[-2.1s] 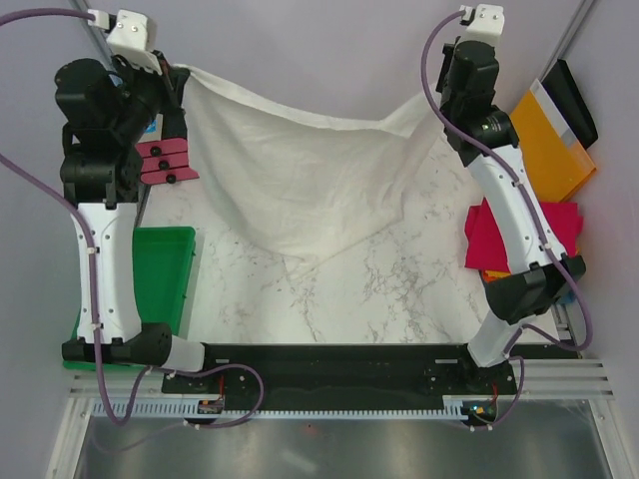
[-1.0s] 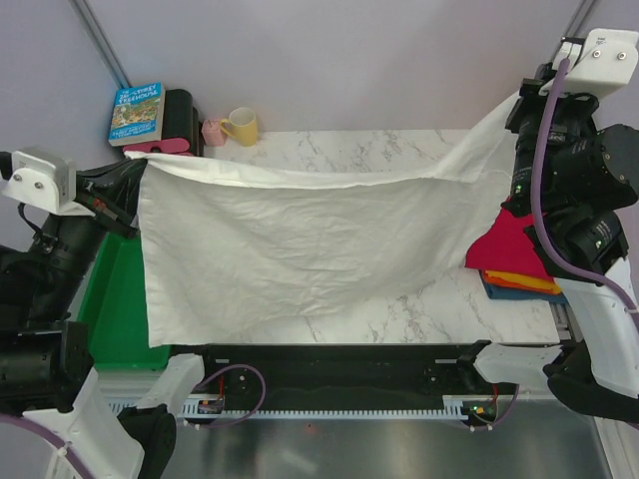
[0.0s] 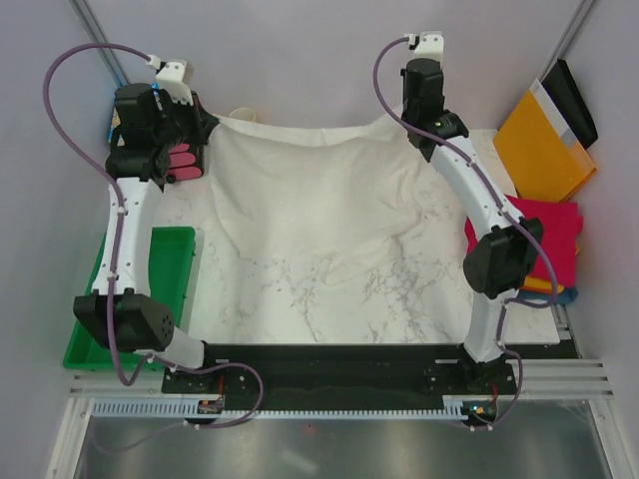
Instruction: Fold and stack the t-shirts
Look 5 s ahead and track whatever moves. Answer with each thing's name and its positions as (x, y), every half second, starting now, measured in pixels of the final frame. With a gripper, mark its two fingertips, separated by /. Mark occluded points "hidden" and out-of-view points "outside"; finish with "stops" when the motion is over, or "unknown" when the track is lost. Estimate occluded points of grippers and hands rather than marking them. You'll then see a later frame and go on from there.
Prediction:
white t-shirt: (313, 195) (311, 208) (314, 247) (339, 287) (335, 281) (332, 273) (334, 260) (338, 246) (339, 244) (338, 247) (337, 251)
robot's left gripper: (216, 119)/(216, 119) (164, 124)/(164, 124) (144, 151)/(144, 151) (223, 181)/(223, 181) (234, 209)/(234, 209) (229, 187)/(229, 187) (228, 172)/(228, 172) (231, 163)/(231, 163) (235, 168)/(235, 168) (223, 157)/(223, 157) (222, 172)/(222, 172)
robot's right gripper: (425, 85)/(425, 85) (496, 53)/(496, 53) (555, 50)/(555, 50) (448, 120)/(448, 120) (410, 148)/(410, 148) (401, 125)/(401, 125) (401, 117)/(401, 117) (419, 106)/(419, 106) (421, 113)/(421, 113) (420, 142)/(420, 142) (413, 207)/(413, 207)

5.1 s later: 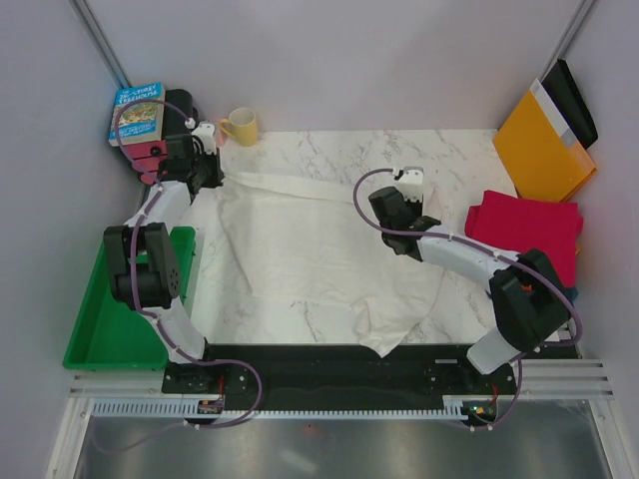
robot's left gripper: (222, 175)/(222, 175) (214, 172)/(214, 172) (218, 191)/(218, 191) (222, 208)/(222, 208) (208, 184)/(231, 186) (225, 183)/(235, 183) (238, 194)/(248, 195) (237, 190)/(250, 191) (203, 183)/(225, 185) (188, 242)/(210, 242) (229, 232)/(255, 239)
robot's right gripper: (413, 214)/(413, 214) (413, 216)/(413, 216) (413, 244)/(413, 244) (408, 258)/(408, 258) (382, 207)/(407, 210) (412, 212)/(412, 212) (416, 202)/(416, 202) (424, 195)/(424, 195) (379, 174)/(391, 175) (335, 275)/(351, 268) (330, 270)/(355, 263)

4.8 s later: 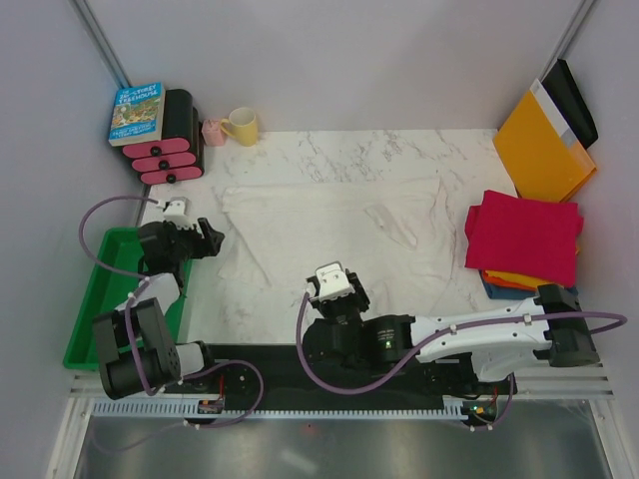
robot's left gripper: (202, 234)/(223, 234) (228, 236)/(256, 245) (225, 228)/(253, 237) (225, 228)/(253, 237) (215, 215)/(245, 216) (246, 252)/(263, 244) (232, 274)/(235, 272) (237, 275)/(240, 273) (234, 277)/(237, 275) (231, 265)/(233, 263) (232, 267)/(235, 266)
robot's right gripper: (326, 275)/(346, 268) (329, 270)/(356, 262) (391, 218)/(420, 220) (360, 223)/(388, 219) (377, 232)/(406, 227) (378, 234)/(407, 228) (382, 236)/(411, 232) (354, 232)/(357, 231) (333, 253)/(333, 253) (329, 250)/(330, 250) (323, 242)/(324, 242)

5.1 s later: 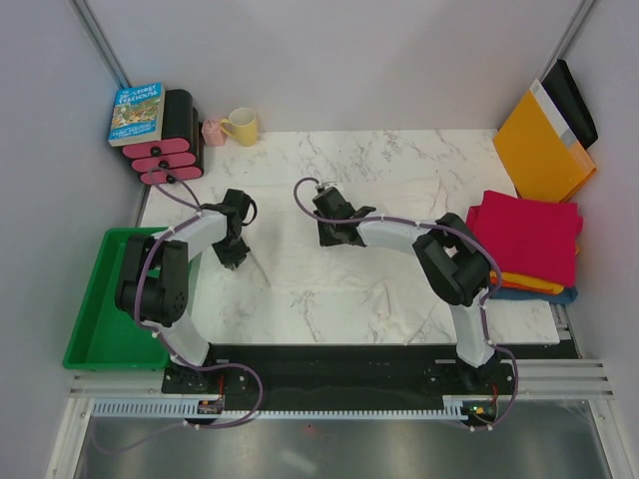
robot's left gripper: (232, 268)/(235, 266) (227, 288)/(230, 286) (220, 268)/(231, 262) (241, 259)/(249, 255) (255, 266)/(262, 263) (257, 268)/(265, 265) (258, 270)/(265, 267) (258, 270)/(265, 267) (258, 273)/(266, 270) (258, 272)/(268, 268) (270, 241)/(278, 238)
robot's right gripper: (325, 239)/(325, 239) (333, 234)/(334, 234) (331, 222)/(345, 221) (395, 184)/(408, 186) (387, 212)/(401, 210) (382, 221)/(394, 217) (386, 232)/(390, 231) (385, 224)/(385, 224) (384, 223)/(384, 223) (389, 209)/(408, 208) (409, 208)/(409, 208)

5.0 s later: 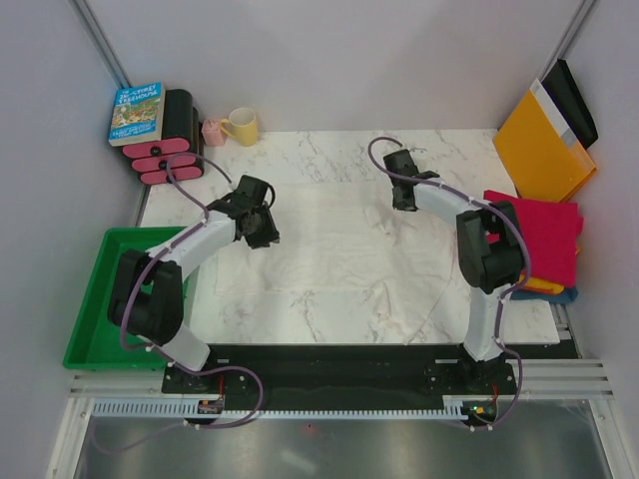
robot's left gripper: (270, 244)/(278, 240) (266, 214)/(272, 210) (265, 181)/(271, 177) (265, 191)/(266, 191) (260, 191)/(260, 190) (250, 191)/(251, 189) (253, 179)/(257, 175) (282, 229)/(286, 227) (275, 239)/(280, 236) (279, 239)/(284, 237) (280, 245)/(284, 243)
robot's right gripper: (410, 206)/(410, 206) (425, 208)/(425, 208) (411, 182)/(416, 183) (409, 183)/(412, 184) (407, 189)/(411, 190) (399, 177)/(402, 179) (392, 167)/(392, 167) (394, 204)/(394, 204) (390, 221)/(390, 221) (389, 190)/(389, 190) (379, 215)/(379, 215)

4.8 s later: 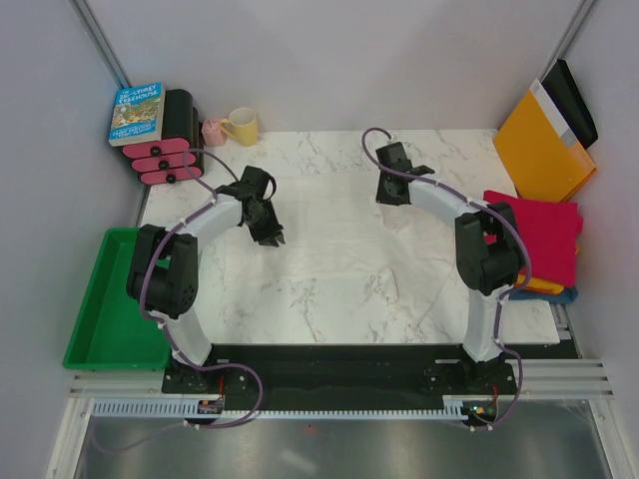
robot's left gripper: (279, 244)/(283, 242) (282, 246)/(287, 244) (283, 253)/(287, 251) (283, 256)/(288, 254) (281, 261)/(286, 259) (264, 256)/(271, 253) (226, 290)/(238, 282) (221, 279)/(233, 271) (225, 286)/(236, 278) (234, 279)/(234, 279) (234, 279)/(234, 279)
robot's right gripper: (386, 200)/(386, 200) (381, 216)/(381, 216) (382, 220)/(385, 221) (392, 204)/(395, 205) (403, 232)/(406, 232) (405, 212)/(413, 214) (413, 250)/(423, 250) (418, 258)/(428, 259) (415, 261)/(425, 261) (413, 262)/(423, 263) (402, 314)/(414, 316)

